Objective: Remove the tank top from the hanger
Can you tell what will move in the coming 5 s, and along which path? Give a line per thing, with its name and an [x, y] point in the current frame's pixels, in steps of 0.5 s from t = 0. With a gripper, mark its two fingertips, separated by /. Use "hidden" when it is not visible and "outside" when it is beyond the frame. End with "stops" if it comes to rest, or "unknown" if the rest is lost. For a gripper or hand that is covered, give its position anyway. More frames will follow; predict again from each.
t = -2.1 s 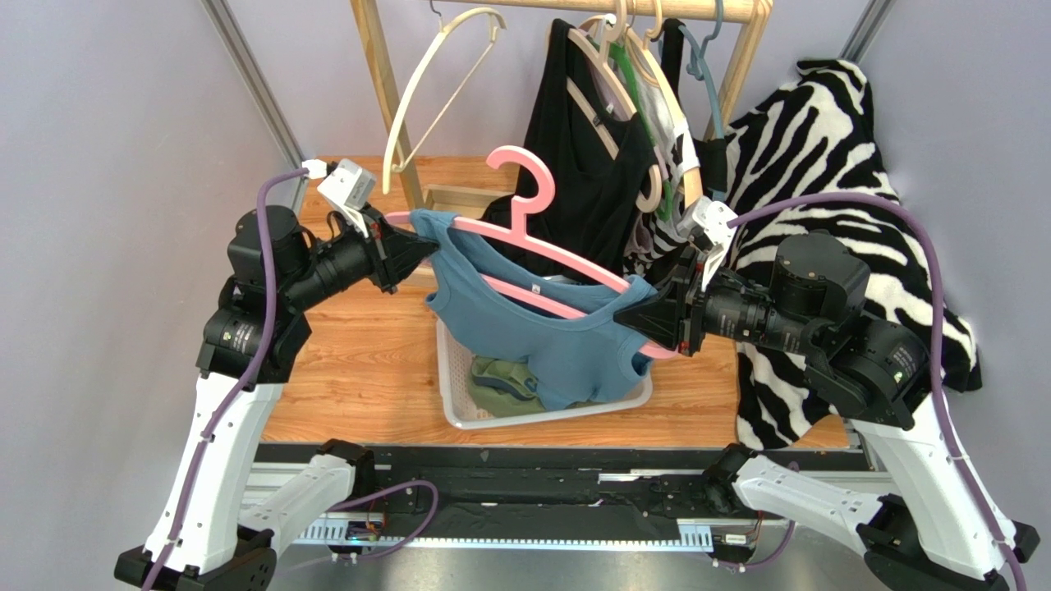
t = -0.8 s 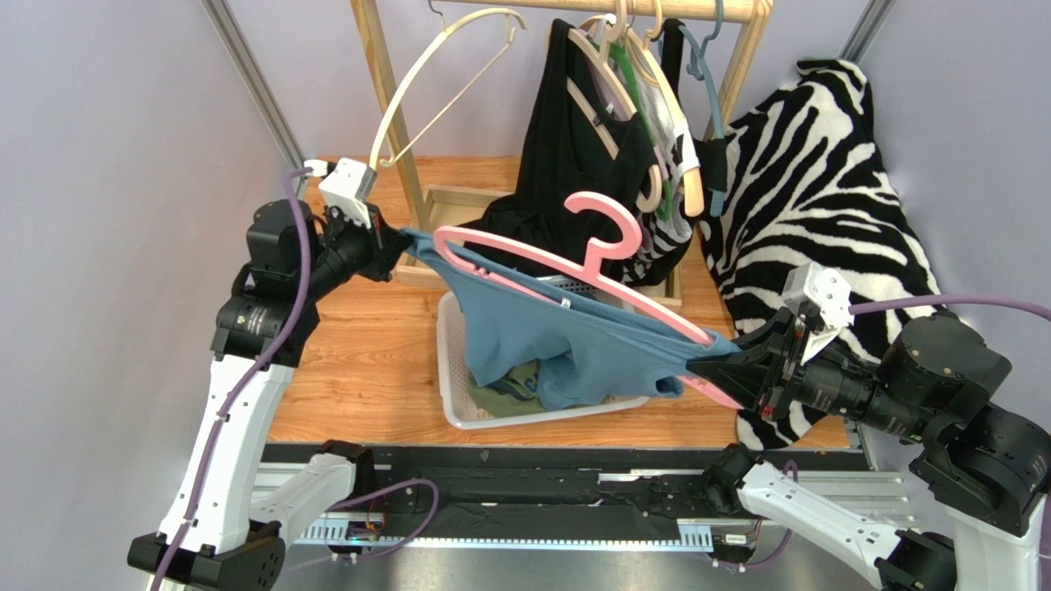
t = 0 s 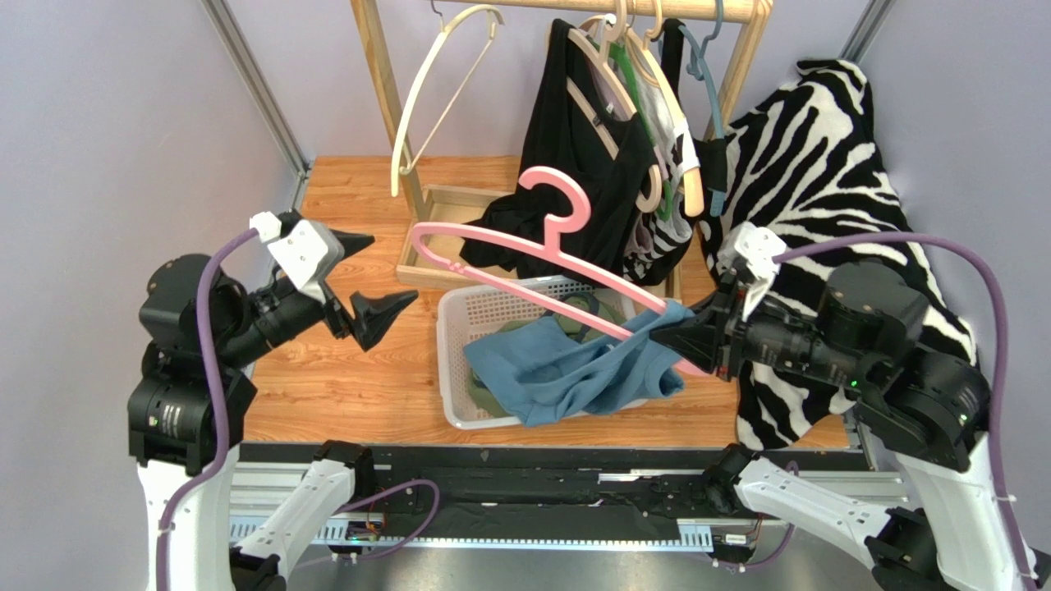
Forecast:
pink hanger: [545, 268] [522, 256] [493, 271] [488, 277] [490, 266] [484, 254] [474, 256] [464, 256] [457, 289] [434, 276] [426, 262]
blue tank top: [578, 366] [570, 363] [562, 363] [559, 361] [561, 348] [560, 335] [552, 331] [555, 323] [560, 332] [556, 348] [547, 360]
thin cream hanger: [443, 87] [450, 90] [451, 92] [450, 94] [451, 95] [452, 95] [454, 95] stops
robot's left gripper: [374, 236]/[416, 286] [394, 212]/[428, 273] [414, 228]/[434, 301] [431, 266]/[433, 280] [426, 271]/[426, 272] [412, 262]/[413, 264] [409, 272]/[410, 274] [401, 279]/[402, 281] [388, 315]/[388, 316] [363, 297]/[364, 298] [384, 284]/[385, 285]
robot's right gripper: [649, 331]/[651, 328] [626, 312]/[627, 309] [608, 319]/[609, 316] [594, 316]/[595, 312] [580, 277]/[592, 256] [618, 264]/[653, 236] [571, 296]/[598, 276] [591, 277]/[591, 277] [620, 246]/[620, 246] [565, 303]/[565, 303] [539, 342]/[558, 316]

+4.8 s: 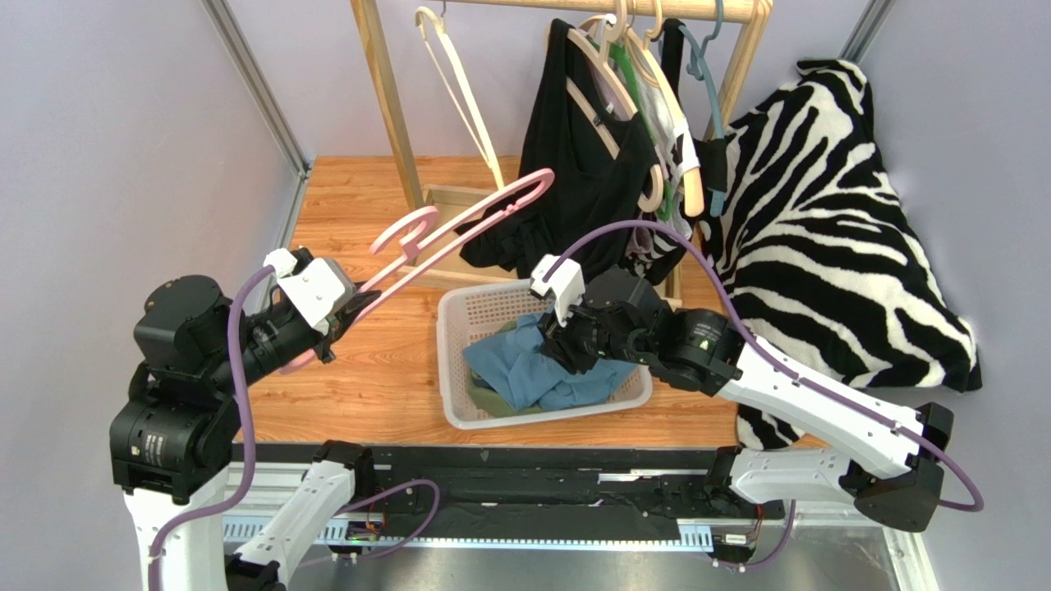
pink hanger: [420, 258] [438, 272] [461, 305] [469, 325] [479, 328] [500, 303] [536, 240] [576, 153] [551, 106] [538, 87] [505, 87]
robot's left gripper: [377, 284]/[378, 285] [400, 296]/[401, 297] [424, 316]/[424, 318] [428, 341]/[428, 342] [428, 332]/[428, 333] [425, 293]/[436, 349] [323, 203]/[383, 241] [310, 211]/[373, 247] [326, 225]/[386, 264] [333, 232]/[390, 272] [332, 235]/[389, 275]
robot's right gripper: [539, 351]/[548, 340] [575, 313]/[600, 274] [558, 332]/[578, 287] [573, 332]/[591, 291] [583, 333]/[587, 323] [602, 351]/[602, 350] [667, 292]/[667, 292] [639, 231]/[639, 231] [579, 159]/[580, 159] [543, 138]/[543, 138] [532, 132]/[532, 132]

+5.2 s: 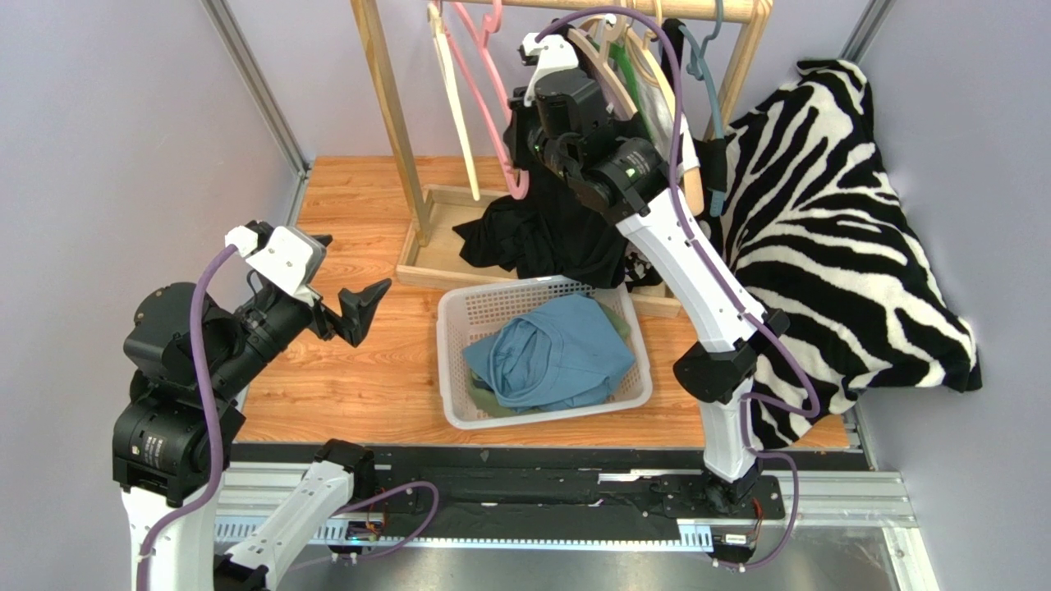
pink hanger: [488, 87] [474, 85] [466, 84] [470, 82] [504, 87] [485, 89] [477, 86] [472, 85] stops
black tank top: [565, 184] [565, 184] [565, 184] [565, 184] [565, 184] [568, 184] [566, 184] [564, 184] [554, 184] [539, 187] [542, 187]
thick beige hanger: [609, 102] [609, 102] [609, 102] [609, 102] [609, 102] [612, 99] [611, 101] [608, 102] [598, 100] [551, 95] [556, 95]
robot's right gripper: [511, 135]/[512, 135] [493, 136]/[493, 136] [474, 138]/[474, 138] [486, 152]/[505, 151] [568, 125]/[596, 125] [607, 121]/[637, 123] [612, 111]/[641, 112] [618, 121]/[645, 122] [601, 143]/[605, 143] [552, 134]/[555, 133] [564, 134]/[568, 134]

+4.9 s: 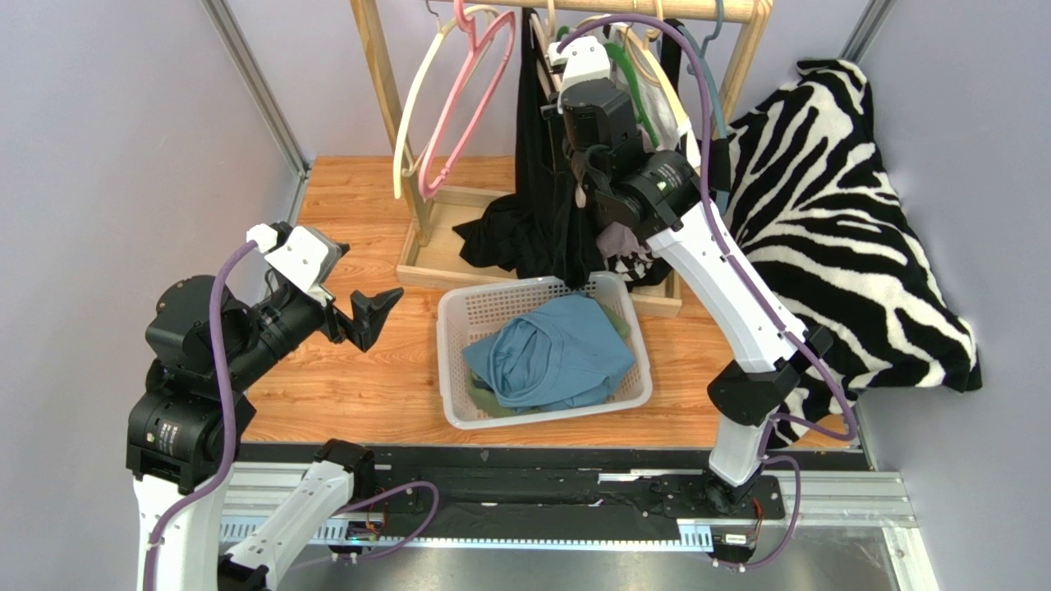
black tank top: [542, 187] [540, 187] [537, 181] [552, 186] [587, 193] [629, 184] [620, 181] [587, 234] [541, 324] [542, 332] [539, 337]
thick beige hanger: [557, 95] [553, 97] [550, 87] [577, 100] [646, 125] [735, 104] [738, 72] [669, 126] [556, 239] [550, 258] [541, 271]
thin cream hanger: [438, 90] [435, 89] [448, 95] [465, 91] [454, 94] [441, 93] [435, 85] [432, 81] [432, 81] [436, 84] [438, 87]
robot's left gripper: [350, 244]/[402, 285] [348, 246]/[401, 286] [348, 249]/[401, 289] [348, 248]/[400, 289] [349, 247]/[401, 289] [353, 245]/[404, 289] [354, 247]/[404, 292] [354, 248]/[404, 293] [370, 261]/[415, 308] [408, 247]/[444, 288] [433, 241]/[447, 257]
robot's right gripper: [563, 134]/[567, 133] [558, 162]/[567, 161] [571, 143]/[574, 142] [611, 165]/[615, 165] [660, 264]/[663, 263] [753, 253]/[755, 250] [722, 195]/[724, 191] [699, 237]/[700, 234] [639, 323]/[640, 321] [634, 338]/[636, 336] [621, 345]/[622, 342]

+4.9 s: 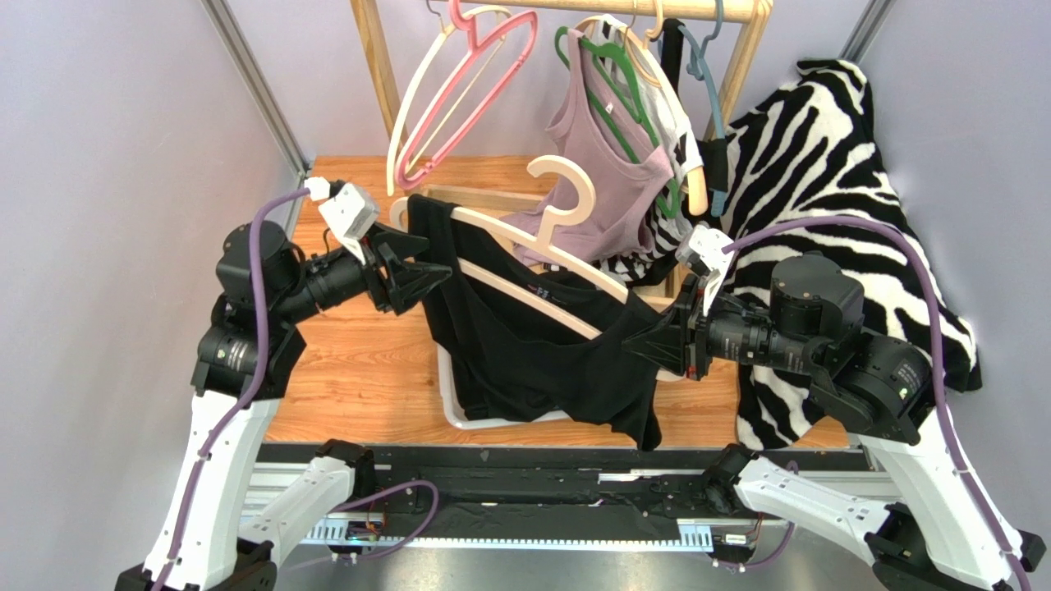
black tank top: [539, 337] [541, 340] [554, 339] [574, 360] [568, 365] [562, 363] [556, 363] [555, 362] [551, 347] [547, 335] [548, 337]
thick beige hanger: [540, 271] [545, 275] [586, 299] [607, 304] [559, 291] [499, 313] [480, 317] [477, 311] [462, 286] [449, 268] [449, 275]
robot's left gripper: [429, 241]/[449, 267] [435, 239]/[435, 239] [396, 221]/[396, 221] [411, 238]/[432, 256] [388, 255]/[420, 325] [434, 256]/[441, 329] [437, 304]/[437, 351] [432, 318]/[432, 318] [415, 296]/[416, 296] [411, 284]/[411, 284] [413, 294]/[413, 295]
robot's right gripper: [622, 344]/[623, 342] [622, 347]/[624, 345] [678, 381]/[680, 378] [698, 390]/[699, 387] [649, 345]/[651, 342] [610, 359]/[611, 356] [594, 348]/[594, 345] [588, 344]/[588, 341] [596, 315]/[630, 273] [544, 339]/[573, 304] [535, 274]/[535, 274]

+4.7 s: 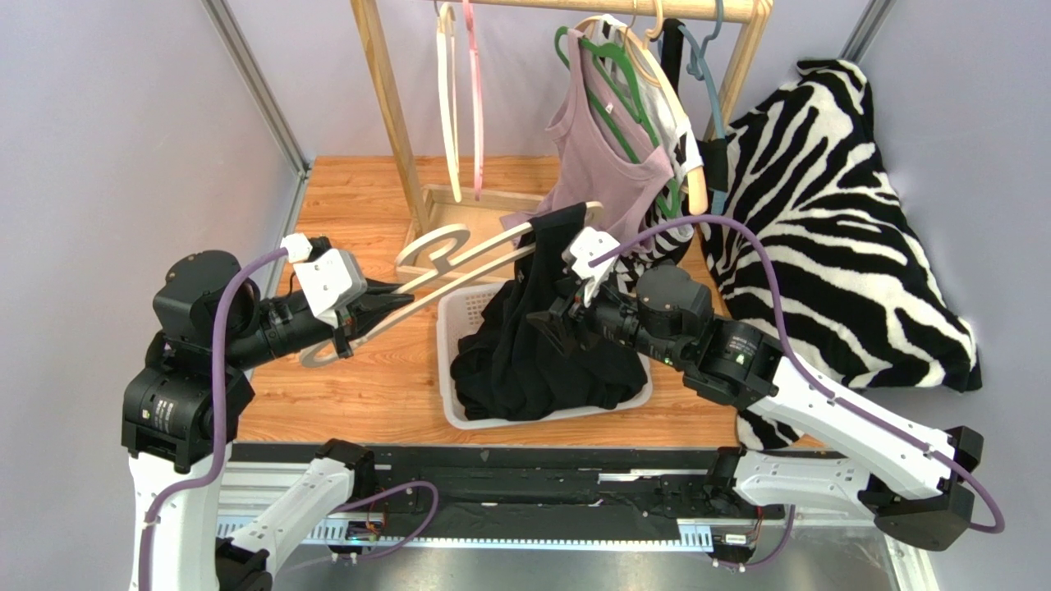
thick beige hanger: [450, 271] [448, 279] [442, 282] [417, 251] [422, 260] [445, 295] [463, 307] [472, 318] [475, 327] [534, 274] [601, 195]
robot's left gripper: [412, 290]/[412, 290] [412, 296]/[412, 296] [406, 303]/[406, 303] [369, 287]/[370, 287] [373, 281]/[374, 281] [418, 315]/[418, 315] [428, 320]/[428, 320] [434, 326]/[434, 326] [427, 346]/[427, 346] [383, 290]/[412, 357] [318, 233]/[377, 284]
robot's right gripper: [527, 318]/[551, 290] [552, 263]/[552, 263] [647, 217]/[647, 217] [559, 269]/[559, 269] [534, 372]/[550, 346] [598, 338]/[615, 288] [560, 352]/[572, 308] [572, 343]/[580, 302] [570, 328]/[572, 318] [605, 334]/[605, 333] [687, 271]/[688, 271]

